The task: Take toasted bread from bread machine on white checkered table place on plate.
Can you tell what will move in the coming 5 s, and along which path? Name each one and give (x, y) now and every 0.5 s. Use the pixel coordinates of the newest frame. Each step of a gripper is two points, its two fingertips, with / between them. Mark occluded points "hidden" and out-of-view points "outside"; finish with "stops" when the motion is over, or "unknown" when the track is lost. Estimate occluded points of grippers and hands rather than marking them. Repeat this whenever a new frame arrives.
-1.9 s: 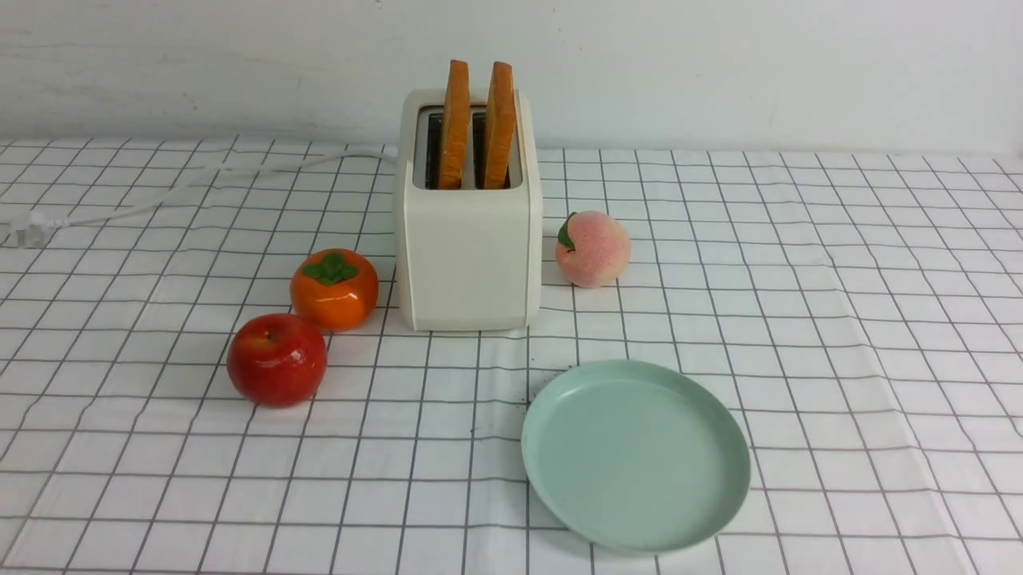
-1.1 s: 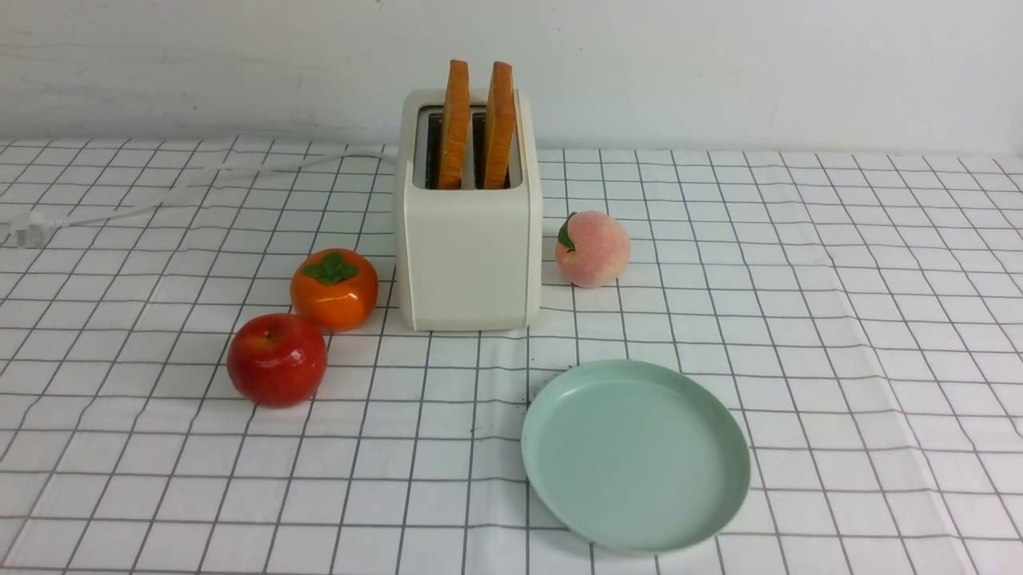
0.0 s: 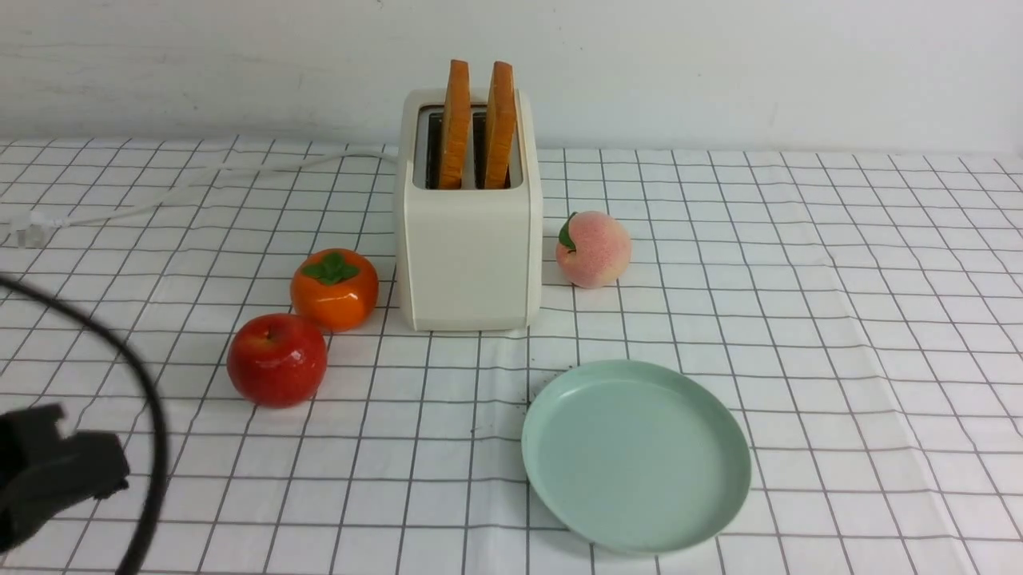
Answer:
toasted bread slice: (456, 136) (456, 136) (456, 136) (456, 136) (453, 136) (447, 136) (431, 27) (627, 255) (694, 412) (676, 435) (674, 440)
robot's left gripper: (102, 464)/(102, 464) (344, 225)/(344, 225) (436, 85)/(475, 84) (429, 80)/(475, 85) (441, 120)/(484, 125) (454, 122)/(467, 123) outside (614, 245)/(630, 242) (672, 368)/(686, 369) (659, 399)/(672, 401) (658, 410)/(671, 412)

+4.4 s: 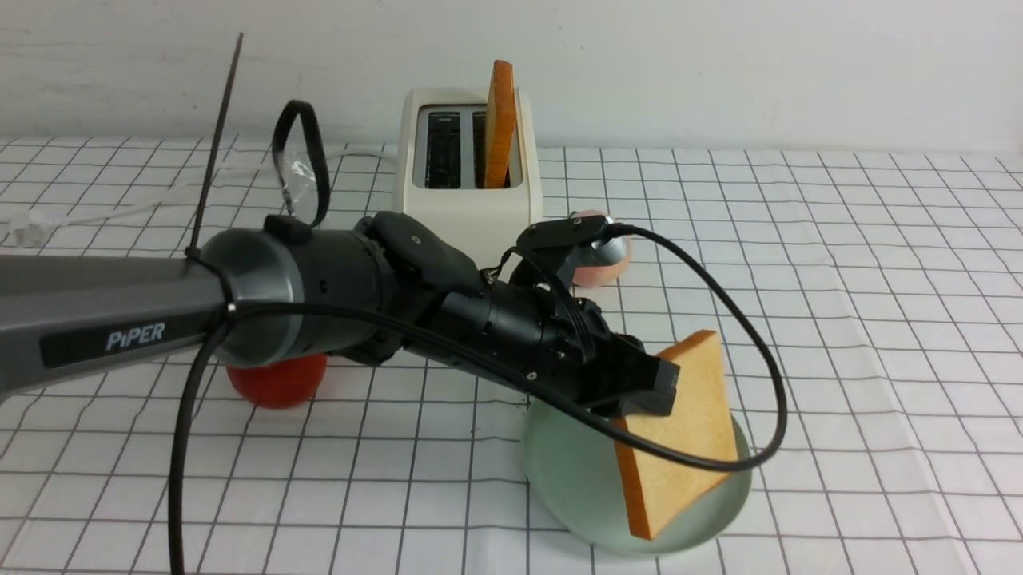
toasted bread slice: (676, 434) (674, 439) (657, 447) (633, 454) stops
robot's left gripper: (658, 398)/(670, 400) (660, 411)/(673, 413) (629, 397)/(676, 411) (618, 292)/(675, 318) (515, 175)/(515, 175) (153, 250)/(153, 250) outside outside (8, 308)/(8, 308) stops
robot's right gripper: outside outside outside outside outside outside outside outside (763, 238)/(768, 238) (473, 101)/(520, 94) (483, 71)/(527, 68)

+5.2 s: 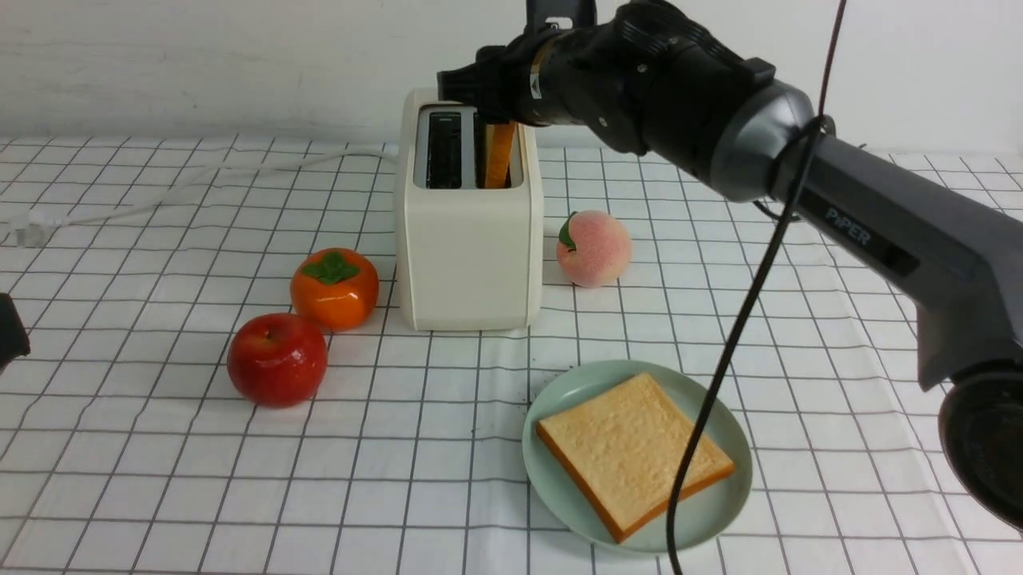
toasted bread slice: (500, 136) (497, 136) (497, 105) (589, 47) (838, 159) (787, 357) (626, 408) (598, 405) (606, 416) (612, 428) (615, 444)
robot's left gripper: (9, 315)/(9, 315) (10, 326)/(10, 326) (10, 326)/(10, 326) (10, 326)/(11, 327) (10, 330)/(12, 330) (10, 330)/(12, 331) (10, 334)/(12, 335) (9, 363)/(12, 363) (9, 364)/(12, 365) (10, 352)/(13, 353) (10, 352)/(13, 353)
robot's right gripper: (483, 86)/(524, 86) (481, 104)/(513, 105) (491, 101)/(501, 101) outside outside (811, 376)/(821, 377) (657, 327)/(663, 328) (645, 355)/(650, 357) (654, 364)/(659, 366) (666, 382)/(682, 385) (696, 341)/(742, 340)

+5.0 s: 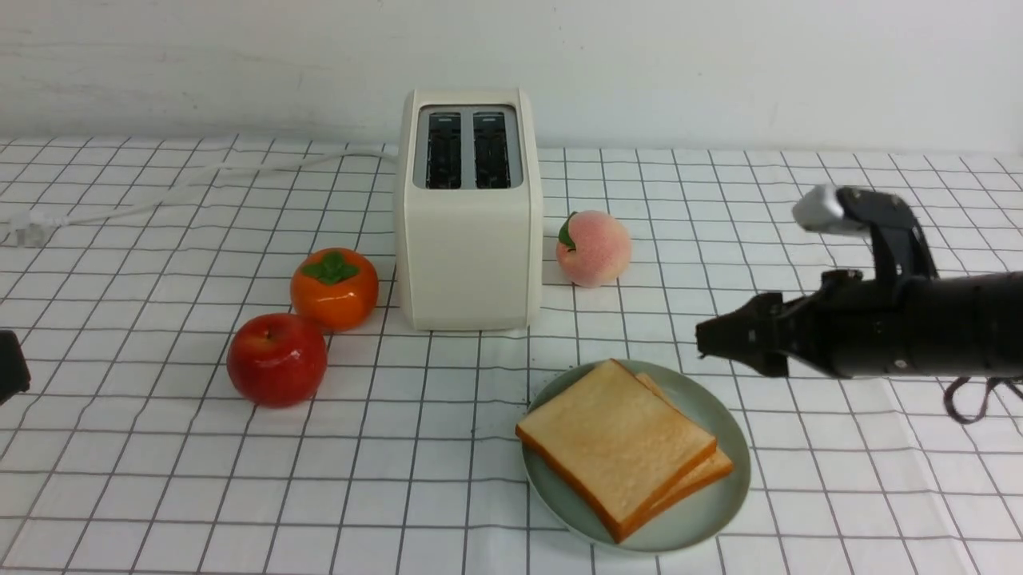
robot's left gripper: (10, 352)/(13, 353) outside outside outside outside outside outside outside (6, 533)/(6, 533) outside outside
robot's right gripper: (696, 341)/(742, 340) (964, 410)/(964, 410) outside outside outside outside stops

